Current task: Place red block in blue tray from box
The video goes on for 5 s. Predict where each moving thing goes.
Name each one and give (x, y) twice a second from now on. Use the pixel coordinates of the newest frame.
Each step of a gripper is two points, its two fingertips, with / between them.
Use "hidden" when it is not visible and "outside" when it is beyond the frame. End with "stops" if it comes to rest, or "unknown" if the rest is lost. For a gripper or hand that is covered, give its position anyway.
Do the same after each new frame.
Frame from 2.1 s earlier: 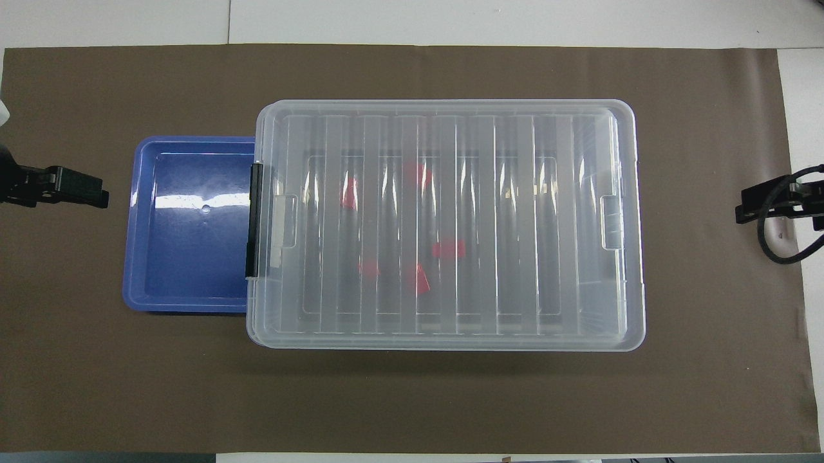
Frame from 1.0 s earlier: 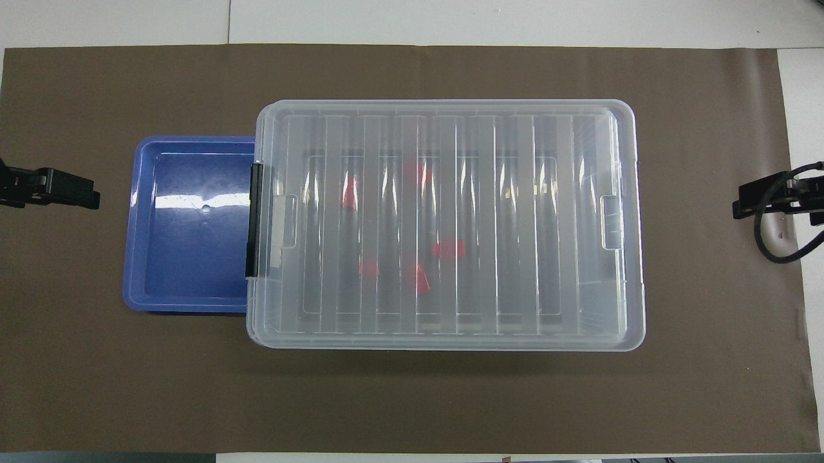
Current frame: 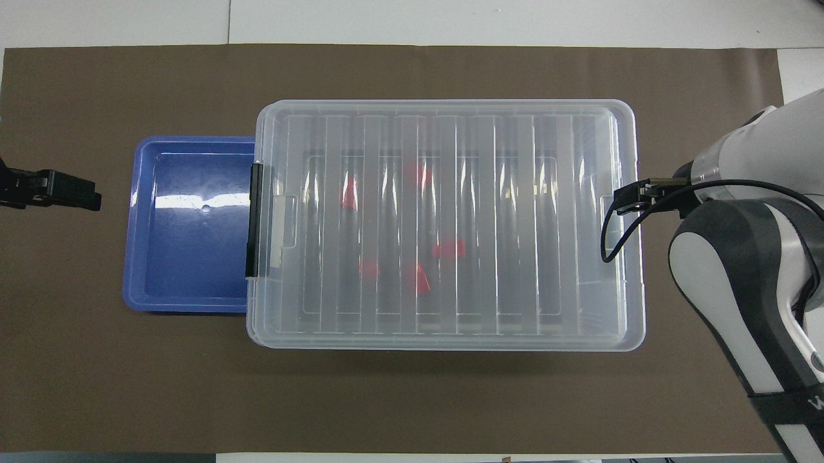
clear plastic box lid: (447, 224) (447, 224) (447, 224) (460, 224) (472, 224) (480, 225) (494, 225) (508, 226) (521, 226) (534, 226) (548, 226)
robot's right gripper: (681, 209)/(624, 206) (673, 219)/(618, 216) (677, 222)/(623, 218) (691, 220)/(637, 217) (703, 219)/(650, 218) (712, 219)/(658, 218) (725, 219)/(672, 219) (736, 219)/(683, 220) (749, 220)/(697, 222) (765, 221)/(713, 226) (777, 223)/(725, 228)

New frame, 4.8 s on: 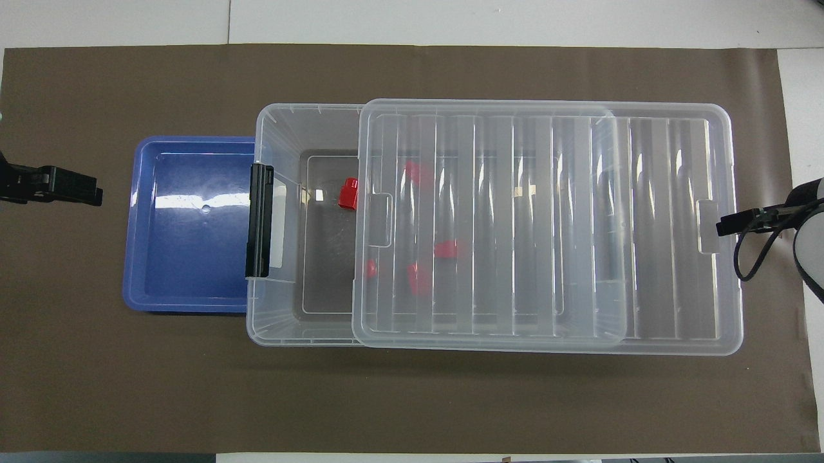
clear plastic box lid: (546, 226) (552, 226) (561, 226) (564, 226) stops
robot's left gripper: (90, 195)/(21, 195) (90, 192)/(20, 192) (112, 192)/(42, 188) (212, 195)/(146, 190) (296, 196)/(235, 192) (348, 190)/(295, 187) (358, 187)/(309, 185) (362, 193)/(317, 190) (365, 192)/(320, 189) (366, 190)/(322, 186) (352, 189)/(336, 187)
robot's right gripper: (773, 222)/(721, 227) (780, 223)/(729, 229) (789, 224)/(737, 230) (793, 224)/(741, 231) (798, 223)/(746, 231) (803, 217)/(751, 225) (805, 206)/(749, 214) (805, 203)/(745, 210) (793, 218)/(727, 219) (778, 231)/(710, 226) (771, 223)/(702, 218)

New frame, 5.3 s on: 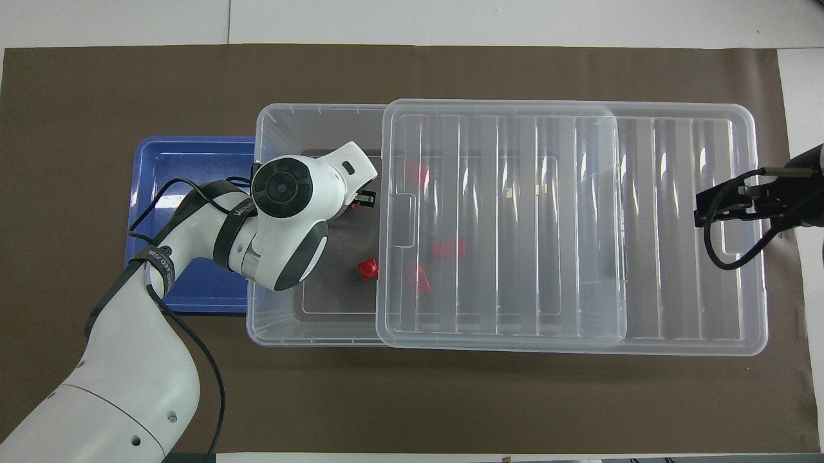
clear plastic box lid: (570, 226) (570, 226) (570, 226) (570, 226) (570, 226) (570, 226) (565, 225) (534, 224) (510, 224) (476, 224) (453, 224)
red block: (349, 197) (316, 193) (287, 193) (218, 193) (178, 199) (190, 208) (196, 213) stops
robot's left gripper: (349, 188)/(332, 186) (323, 186)/(304, 184) (274, 190)/(252, 189) (182, 183)/(160, 184) (184, 198)/(165, 199) (198, 207)/(181, 207) (205, 209)/(182, 209) (207, 200)/(158, 199) (165, 187)/(106, 188) (105, 187)/(37, 192) (97, 195)/(28, 199)
robot's right gripper: (771, 223)/(702, 218) (772, 223)/(703, 218) (771, 210)/(724, 208) (788, 203)/(788, 203) (795, 206)/(795, 206) (774, 209)/(774, 209) (755, 205)/(755, 205) (722, 200)/(722, 200) (689, 198)/(688, 198) (660, 198)/(659, 198) (646, 199)/(646, 199)

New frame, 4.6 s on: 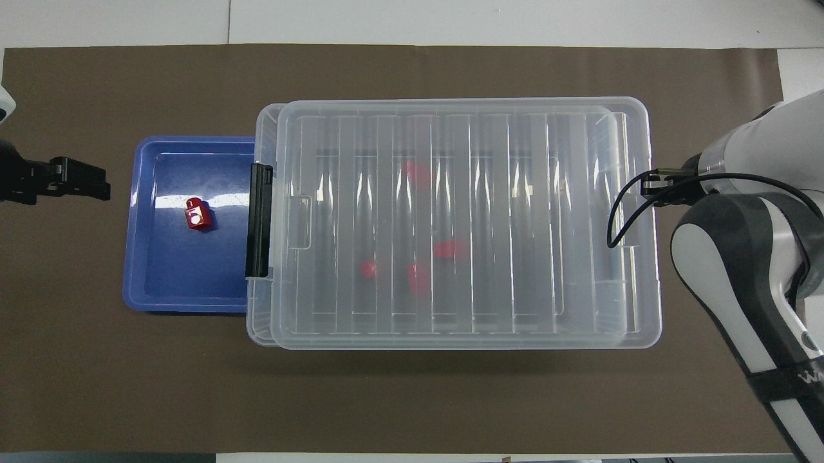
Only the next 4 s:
clear plastic box lid: (465, 224) (449, 224) stops
robot's left gripper: (99, 189)/(30, 195) (97, 197)/(28, 201) (99, 205)/(30, 209) (100, 204)/(32, 209) (93, 203)/(24, 206) (86, 204)/(15, 207) stops
robot's right gripper: (657, 198)/(656, 198) (646, 199)/(646, 199) (641, 200)/(641, 200) (657, 203)/(656, 203) (738, 216)/(716, 213) outside/(756, 210) (815, 209)/(745, 201) stops

